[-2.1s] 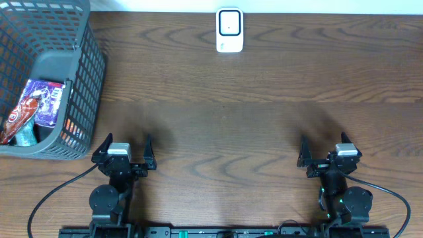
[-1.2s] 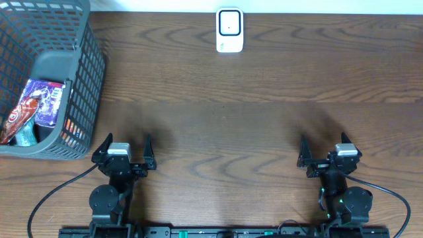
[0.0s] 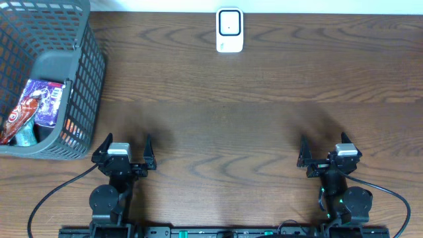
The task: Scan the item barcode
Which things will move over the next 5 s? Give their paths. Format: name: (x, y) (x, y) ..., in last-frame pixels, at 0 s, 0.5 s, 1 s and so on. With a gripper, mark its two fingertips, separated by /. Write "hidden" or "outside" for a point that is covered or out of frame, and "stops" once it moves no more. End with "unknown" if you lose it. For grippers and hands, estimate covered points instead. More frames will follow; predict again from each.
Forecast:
purple packet: (42, 102) (42, 102) (42, 102) (42, 102) (42, 102) (42, 102) (42, 103) (42, 103) (41, 104) (31, 84) (35, 75)
robot's left gripper: (113, 135)/(148, 136) (129, 130)/(159, 135) (110, 114)/(146, 123) (104, 69)/(144, 72) (0, 28)/(43, 8) outside/(8, 56) outside/(34, 99) (4, 111)/(43, 107) (17, 113)/(33, 110) (9, 99)/(10, 98) outside

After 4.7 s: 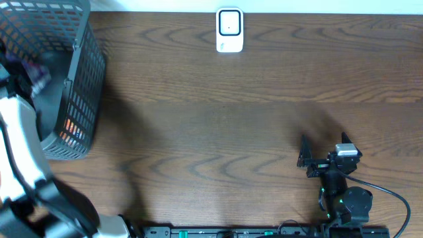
purple packet: (26, 75) (40, 75) (61, 90) (64, 96) (63, 96) (62, 97) (62, 97) (62, 97) (63, 98) (44, 72) (21, 39)
red snack bar: hidden (15, 121) hidden hidden hidden (45, 121) (44, 121) (44, 120) hidden hidden hidden
robot's left gripper: outside (4, 64)/(5, 64) (49, 101)/(55, 99) (38, 92)/(49, 89) (24, 99)/(53, 90) (36, 110)/(64, 100) (33, 107)/(61, 96) (34, 76)/(61, 66) (58, 99)/(86, 95) (69, 99)/(71, 99) (29, 54)/(32, 53)

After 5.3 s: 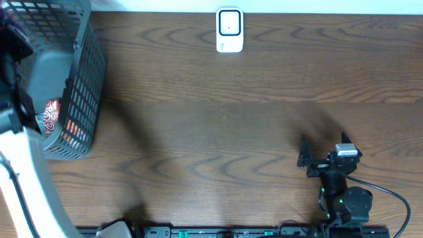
purple packet: (7, 20) (134, 25) (222, 66) (243, 89) (250, 92) stops
robot's left gripper: outside (151, 5)/(154, 5) (230, 78)/(233, 78) (230, 74)/(248, 74) (86, 8)/outside outside/(14, 46) outside/(30, 82) (25, 107)/(55, 98) (47, 114)/(70, 108) (48, 116)/(59, 113) (48, 107)/(49, 107)

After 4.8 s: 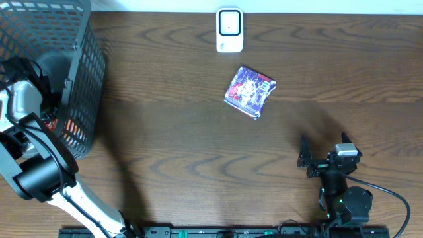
purple packet: (250, 92) (250, 92) (250, 92) (250, 92) (250, 92) (250, 92) (254, 92) (259, 92) stops
red snack bar: (50, 121) hidden hidden (149, 38) (200, 83) (208, 101) (210, 104) (210, 104) (210, 104) (210, 104) (216, 101)
robot's left gripper: (52, 116)/(53, 116) (14, 40)/(15, 40) (54, 3)/(56, 3) (151, 40)/(153, 40) (203, 68)/(204, 68) (217, 82)/(234, 77) (223, 85)/(240, 83) (248, 105)/(260, 102) (210, 80)/(224, 73) (199, 102)/(217, 97) (214, 105)/(218, 104)

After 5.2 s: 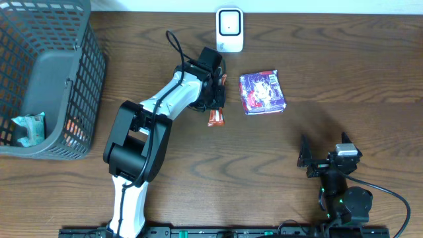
teal packet: (30, 130) (30, 130) (30, 130) (30, 130) (30, 130) (30, 130) (30, 130) hidden (35, 127) (36, 106) (58, 2)
robot's left gripper: (214, 105)/(218, 105) (219, 106)/(223, 106) (219, 97)/(229, 97) (151, 12)/(173, 9) (3, 40)/(30, 22) outside/(11, 88) outside/(25, 121) (16, 143)/(41, 131) (41, 135)/(49, 131) (25, 91)/(28, 89) outside

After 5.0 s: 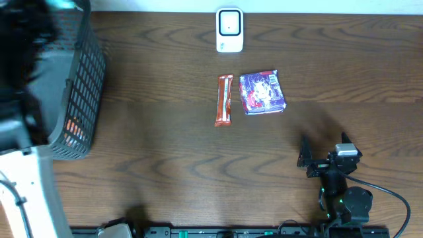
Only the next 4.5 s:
teal packet: (58, 2) (172, 51) (206, 85) stops
small orange and white packet: (72, 133) hidden (72, 133) (72, 133) (72, 133) (72, 133) (72, 133) (71, 134) (67, 134) (38, 56)
robot's left gripper: outside (189, 67)/(192, 67) (198, 90)/(216, 91) (178, 60)/(209, 62) (9, 28)/(54, 10) (3, 96)/(36, 72) (39, 132)/(65, 108) (65, 138)/(82, 120) (69, 128)/(72, 126) outside

